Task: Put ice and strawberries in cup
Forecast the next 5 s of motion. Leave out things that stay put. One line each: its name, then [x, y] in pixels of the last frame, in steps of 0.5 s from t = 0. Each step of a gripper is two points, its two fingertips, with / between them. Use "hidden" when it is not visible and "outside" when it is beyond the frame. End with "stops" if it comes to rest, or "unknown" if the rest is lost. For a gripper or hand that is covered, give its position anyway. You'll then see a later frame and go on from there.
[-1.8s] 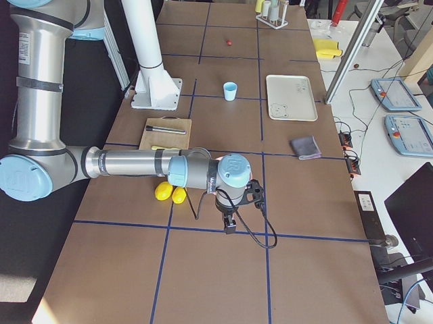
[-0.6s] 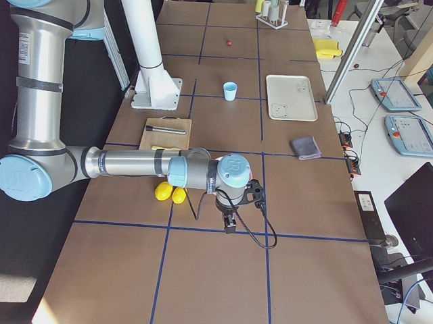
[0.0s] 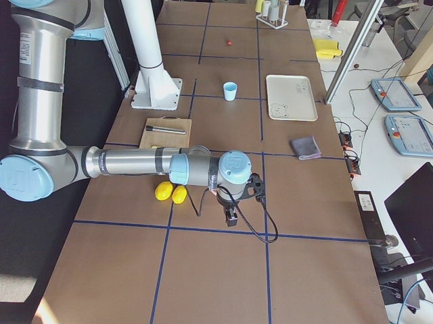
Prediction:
clear ice cube: hidden hidden hidden hidden hidden [229, 186] [228, 185] [227, 182] [225, 174] [229, 155] [230, 132]
robot's right gripper: [223, 197]/[229, 221] [223, 188]/[230, 210] [225, 181]/[231, 200] [222, 173]/[227, 191] [220, 172]/[225, 188] [221, 174]/[226, 189] [222, 176]/[226, 188] [223, 179]/[224, 183] [221, 171]/[222, 175] [227, 150]/[228, 154] [233, 117]/[233, 121]

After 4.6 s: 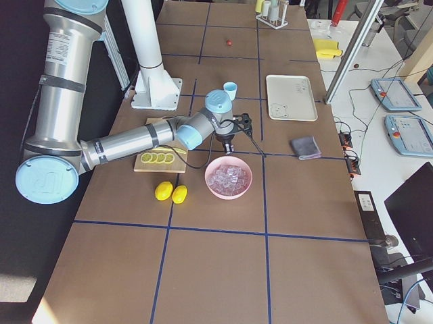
clear ice cube: [229, 153] [230, 128] [230, 104] [231, 79] hidden hidden hidden hidden hidden hidden hidden
robot's right gripper: [228, 147]/[229, 151] [233, 112]/[233, 116] [230, 83]/[230, 87] [229, 78]/[228, 81] [230, 78]/[228, 84] [236, 79]/[232, 90] [241, 109]/[239, 122] [235, 142]/[234, 156] [230, 159]/[225, 173] [232, 163]/[225, 177] [233, 164]/[226, 177]

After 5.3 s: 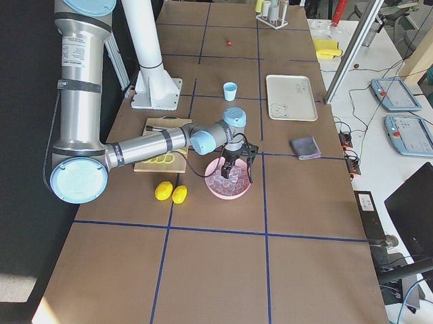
clear ice cube: [226, 178] [226, 171] [227, 164] [227, 157] [227, 121] [227, 92] [230, 83] hidden hidden hidden hidden
robot's right gripper: [232, 165]/[226, 178] [232, 167]/[226, 178] [230, 170]/[228, 175] [230, 155]/[228, 160] [235, 120]/[234, 125] [228, 87]/[227, 91] [233, 78]/[231, 82] [232, 80]/[230, 84] [235, 77]/[229, 88] [243, 99]/[238, 113] [241, 137]/[241, 152]

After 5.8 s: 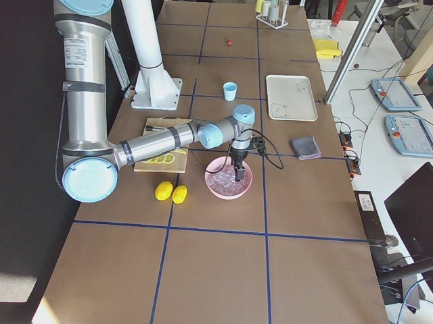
clear ice cube: [237, 184] [237, 184] [237, 183] [237, 180] [234, 142] [231, 102] [229, 80] hidden hidden hidden hidden
robot's left gripper: outside/[224, 0] outside/[224, 0] outside/[224, 0] outside/[224, 0] outside/[224, 0] outside/[224, 0] outside/[224, 0] outside outside/[224, 0] outside/[224, 3] [227, 14]/[225, 21]
robot's right gripper: [233, 166]/[237, 181] [232, 172]/[235, 185] [232, 175]/[234, 185] [233, 177]/[234, 181] [241, 135]/[241, 138] [234, 86]/[233, 89] [231, 82]/[229, 84] [230, 83]/[229, 86] [236, 78]/[231, 88] [241, 101]/[237, 116] [231, 144]/[232, 161]

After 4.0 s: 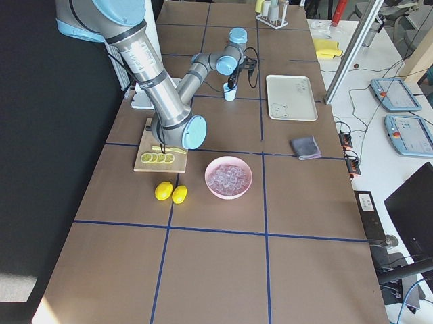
red strawberry: hidden hidden hidden [229, 43] [229, 43] [229, 43] [229, 44] [230, 44] [230, 49] [229, 68] [229, 80]
robot's left gripper: outside/[224, 0] outside/[224, 3] [227, 15]/[226, 22] [231, 30]/[229, 38] [234, 37]/[231, 44] [231, 39]/[228, 45] [229, 40]/[227, 46] [227, 43]/[226, 45] [230, 50]/[230, 52] [226, 72]/[226, 73] [228, 83]/[228, 84]
robot's right gripper: [236, 78]/[232, 88] [241, 103]/[237, 118] [231, 144]/[232, 162] [229, 154]/[231, 172] stops

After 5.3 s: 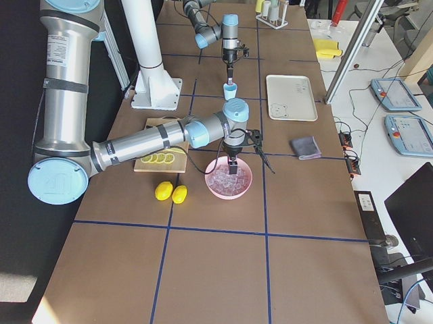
robot's left gripper: [228, 85]/[228, 86] [228, 84]/[229, 86] [234, 64]/[234, 68] [235, 30]/[231, 37] [238, 2]/[232, 9] outside/[229, 1] outside stops
robot's right gripper: [230, 155]/[232, 173] [230, 155]/[232, 173] [234, 165]/[236, 184] [238, 197]/[243, 219] [238, 208]/[243, 231] [238, 207]/[242, 230] [237, 208]/[241, 231] [235, 212]/[239, 235] [234, 211]/[239, 234] [235, 208]/[240, 231] [236, 196]/[240, 219]

